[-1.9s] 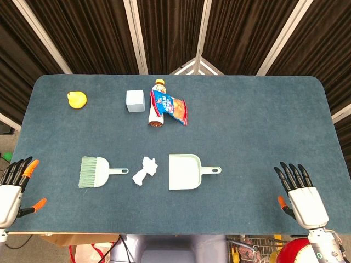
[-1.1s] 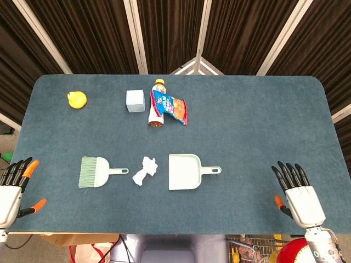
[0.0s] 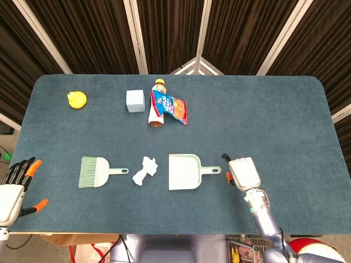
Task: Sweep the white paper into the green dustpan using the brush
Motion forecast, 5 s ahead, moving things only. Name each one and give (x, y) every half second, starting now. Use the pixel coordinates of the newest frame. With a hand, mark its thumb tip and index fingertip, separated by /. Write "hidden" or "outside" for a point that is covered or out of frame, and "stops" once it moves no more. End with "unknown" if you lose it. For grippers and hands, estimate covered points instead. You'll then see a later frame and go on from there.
green hand brush: (99, 172) (99, 172) (99, 172) (99, 172) (99, 172) (99, 172) (99, 172) (100, 172) (106, 171) (127, 167) (144, 169)
left robot hand: (48, 200)/(41, 161) (47, 199)/(40, 160) (47, 199)/(40, 160) (51, 188)/(43, 148) (77, 168)/(77, 154) (101, 172)/(101, 160) (112, 175)/(112, 164) (114, 176)/(114, 166) (121, 173)/(120, 165) (139, 167)/(138, 158) (157, 169)/(156, 160)
right robot hand: (228, 173)/(223, 156) (215, 177)/(211, 162) (212, 177)/(210, 164) (213, 175)/(211, 164) (214, 176)/(211, 165) (215, 176)/(212, 164) (216, 175)/(213, 164) (218, 175)/(215, 164) (220, 177)/(217, 165) (217, 175)/(214, 163) (218, 174)/(214, 162)

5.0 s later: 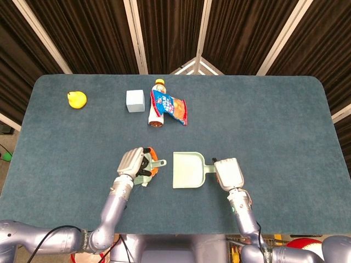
green hand brush: (144, 169) (167, 163) (176, 157) (150, 150) (157, 158) (171, 165) (190, 164) (190, 163) (177, 154) (154, 145) (115, 143)
crumpled white paper: hidden hidden (194, 166) (197, 168) (194, 170) (194, 168) (197, 168) (199, 168) stops
twisted white paper: (145, 178) (172, 174) (179, 173) (173, 170) (172, 170) (179, 173) (194, 175) (192, 176) stops
left robot hand: (157, 169)/(156, 160) (177, 163)/(176, 153) (181, 156)/(180, 146) (156, 150)/(154, 140) (161, 158)/(160, 149) (177, 166)/(175, 157) (196, 168)/(195, 159) (196, 166)/(195, 157) (184, 158)/(182, 149) (158, 151)/(158, 141) (117, 152)/(119, 139)
right robot hand: (218, 174)/(214, 162) (218, 175)/(215, 162) (219, 176)/(215, 163) (220, 179)/(217, 165) (217, 180)/(214, 167) (217, 179)/(214, 165) (219, 178)/(216, 165) (220, 179)/(217, 165) (222, 180)/(215, 155) (224, 178)/(217, 152) (225, 178)/(219, 153)

